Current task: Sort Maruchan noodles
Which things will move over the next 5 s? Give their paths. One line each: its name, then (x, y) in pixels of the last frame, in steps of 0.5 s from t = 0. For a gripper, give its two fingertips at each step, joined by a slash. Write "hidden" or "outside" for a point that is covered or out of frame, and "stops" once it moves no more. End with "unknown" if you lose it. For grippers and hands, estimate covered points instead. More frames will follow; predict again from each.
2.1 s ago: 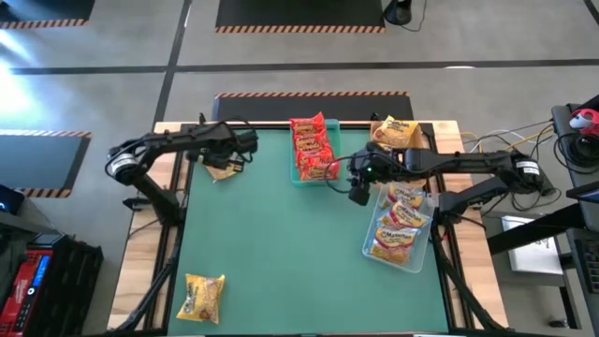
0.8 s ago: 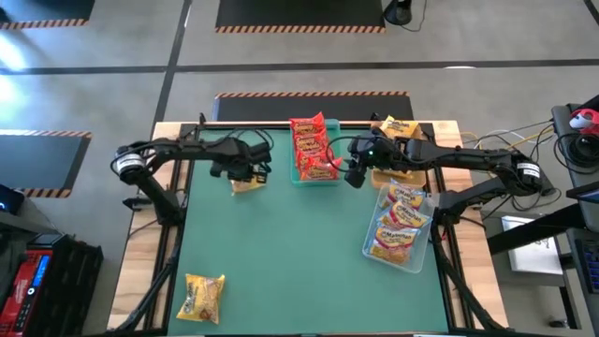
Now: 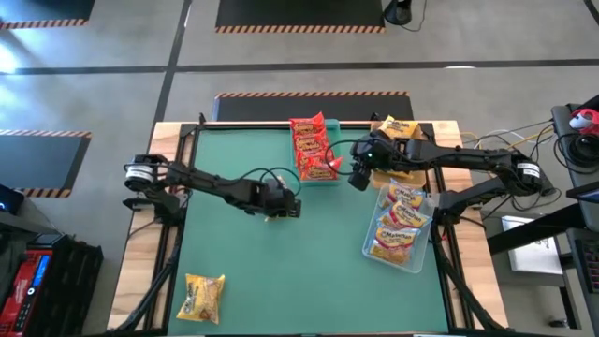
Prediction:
yellow noodle packet: (278, 200) (278, 200) (279, 200) (304, 216) (321, 219) (322, 219) (323, 217) (322, 215) (321, 215) (320, 215) (326, 208)
robot's left gripper: (284, 208)/(286, 209) (269, 188)/(271, 189) (267, 199)/(269, 200) (294, 218)/(296, 218) (313, 217)/(315, 218) (312, 224)/(314, 225) (304, 230)/(306, 231) (302, 231)/(304, 232) (302, 230)/(303, 231) (305, 231)/(307, 232) (296, 230)/(298, 231)
robot's right gripper: (351, 163)/(356, 155) (353, 165)/(358, 156) (352, 165)/(358, 157) (347, 191)/(351, 184) (342, 204)/(347, 198) (341, 209)/(345, 205) (333, 214)/(338, 210) (324, 218)/(331, 211) (317, 222)/(322, 215) stops

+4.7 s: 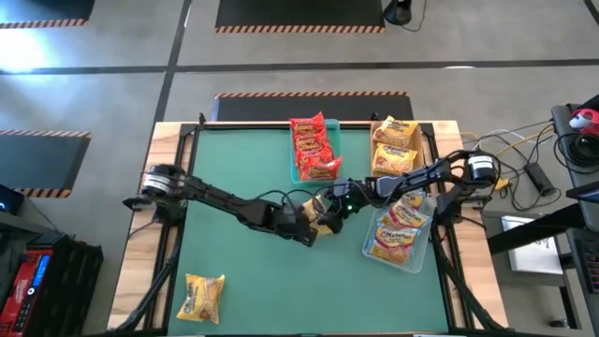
yellow noodle packet: (320, 215) (329, 202) (342, 187) (368, 161) (383, 146) (391, 142) (396, 141) stops
robot's left gripper: (304, 231)/(305, 232) (292, 231)/(294, 232) (291, 229)/(293, 229) stops
robot's right gripper: (318, 222)/(321, 217) (321, 219)/(323, 214) (348, 194)/(351, 189) (372, 173)/(374, 167) (398, 163)/(400, 157) (405, 175)/(406, 168) (400, 169)/(401, 162) (397, 158)/(399, 152) (398, 157)/(401, 151) stops

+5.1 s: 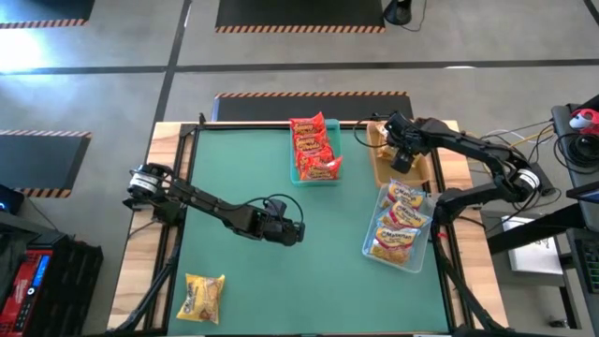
yellow noodle packet: (201, 299) (201, 299) (201, 299) (201, 299) (201, 299) (201, 299) (212, 290) (235, 273) (270, 245) (288, 227) (290, 227)
robot's left gripper: (291, 225)/(293, 226) (292, 226)/(294, 226) (294, 261)/(296, 262) (231, 307)/(233, 307) (198, 302)/(200, 303) (201, 299)/(203, 299) (215, 293)/(217, 294) (236, 273)/(238, 274) (271, 243)/(273, 244) (299, 219)/(300, 221) (296, 230)/(298, 230)
robot's right gripper: (405, 152)/(410, 144) (399, 132)/(406, 123) (365, 147)/(370, 141) (356, 184)/(358, 176) (348, 190)/(351, 183) (347, 196)/(351, 189) stops

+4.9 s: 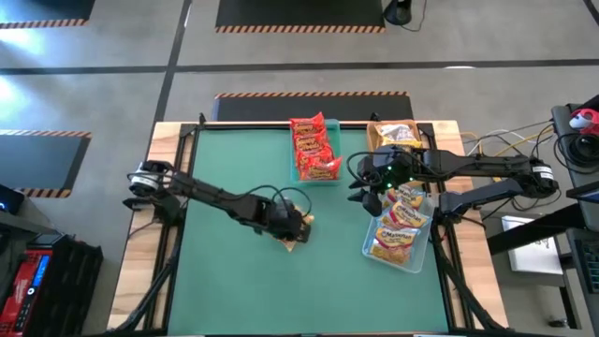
yellow noodle packet: (289, 227) (295, 226) (300, 224) (305, 223) (313, 219) (321, 215) stops
robot's left gripper: (296, 234)/(298, 235) (293, 232)/(295, 232) (296, 230)/(297, 232) (313, 230)/(314, 232) (307, 232)/(310, 232) (315, 242)/(317, 243) (315, 239)/(317, 241) (319, 239)/(321, 240) (305, 229)/(307, 230) (311, 222)/(313, 223) (320, 220)/(322, 221)
robot's right gripper: (348, 198)/(350, 188) (349, 198)/(349, 188) (349, 198)/(349, 188) (349, 198)/(349, 188) (349, 198)/(348, 188) (349, 198)/(349, 188) (349, 199)/(350, 189) (351, 203)/(353, 194) (355, 205)/(357, 195) (348, 185)/(353, 177) (334, 197)/(338, 190)

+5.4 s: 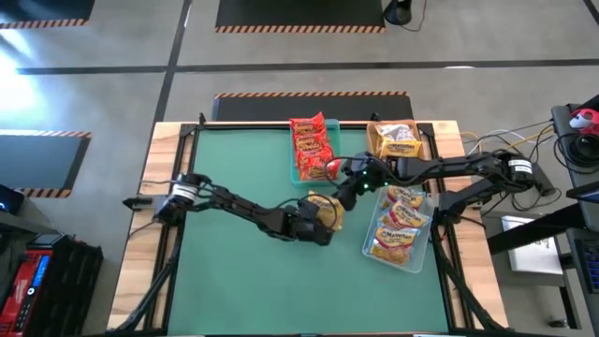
yellow noodle packet: (324, 212) (323, 210) (323, 210) (323, 209) (322, 206) (322, 204) (323, 205) (332, 204) (351, 189) (370, 168) (388, 157)
robot's left gripper: (318, 220)/(320, 221) (317, 218)/(319, 218) (316, 217)/(317, 218) (315, 217)/(317, 218) (315, 216)/(317, 217) (314, 213)/(316, 214) (312, 210)/(314, 211) (300, 212)/(302, 212) stops
robot's right gripper: (332, 195)/(337, 188) (330, 198)/(334, 191) (326, 203)/(330, 191) (325, 211)/(329, 199) (322, 211)/(326, 201) (323, 209)/(325, 203) (324, 209)/(325, 204) (330, 211)/(331, 207) (352, 193)/(353, 188) (369, 170)/(371, 165) (383, 150)/(384, 145)

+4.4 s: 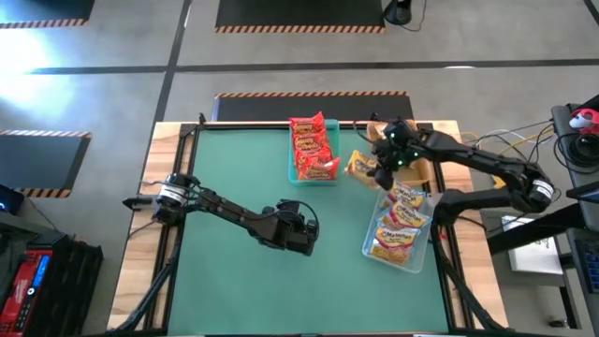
yellow noodle packet: (366, 170) (384, 159) (396, 154) (397, 156) (399, 158) stops
robot's left gripper: (298, 212)/(300, 212) (298, 212)/(300, 213) (297, 210)/(299, 211) (297, 210)/(299, 210) (297, 209)/(299, 210) (285, 203)/(287, 204) (269, 189)/(271, 190) (251, 176)/(252, 177) (236, 171)/(237, 172) (225, 165)/(226, 167) (216, 163)/(217, 164)
robot's right gripper: (367, 175)/(368, 170) (377, 151)/(379, 146) (401, 158)/(403, 152) (398, 165)/(399, 159) (394, 161)/(398, 153) (391, 144)/(397, 136) (394, 126)/(402, 121) (394, 134)/(401, 132) (385, 137)/(392, 134) (383, 141)/(390, 138) (384, 148)/(390, 146)

